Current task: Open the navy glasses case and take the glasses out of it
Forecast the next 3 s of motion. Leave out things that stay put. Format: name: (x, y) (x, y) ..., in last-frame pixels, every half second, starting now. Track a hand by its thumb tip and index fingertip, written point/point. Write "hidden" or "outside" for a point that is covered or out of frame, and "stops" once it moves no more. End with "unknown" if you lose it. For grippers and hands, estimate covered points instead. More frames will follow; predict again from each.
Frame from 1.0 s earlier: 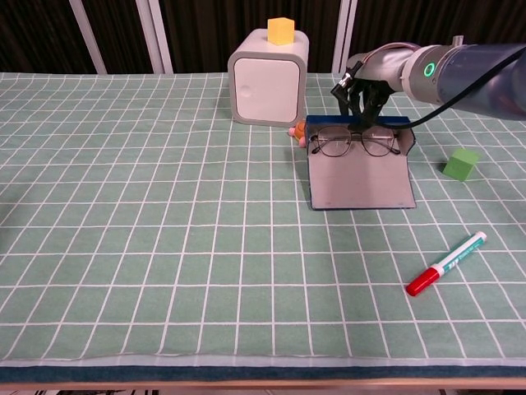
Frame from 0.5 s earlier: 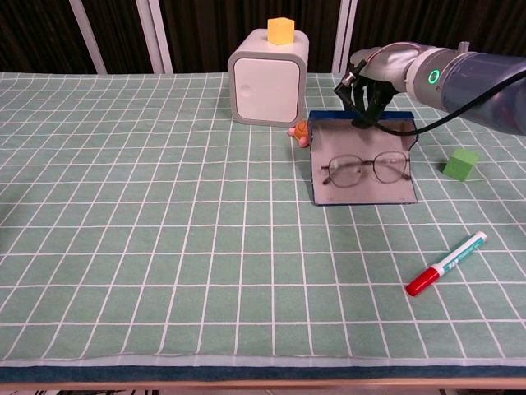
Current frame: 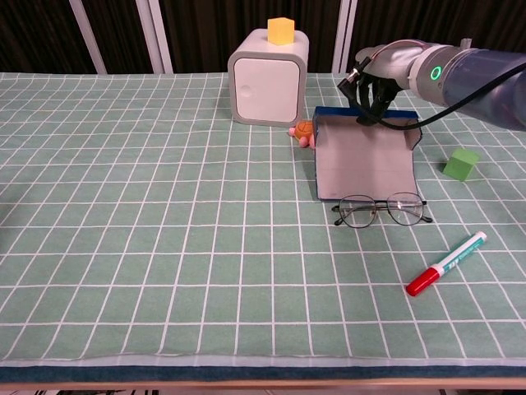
navy glasses case: (367, 153) (385, 114) (445, 78) (477, 94) (468, 126) (465, 139) (465, 139)
green cube: (461, 165) (461, 165) (461, 165) (462, 166) (469, 172) stops
black robot hand: (359, 121)/(353, 113) (385, 79)/(383, 68) (447, 40)/(445, 29) (479, 59)/(477, 45) (473, 93)/(469, 61) (487, 92)/(476, 46) outside

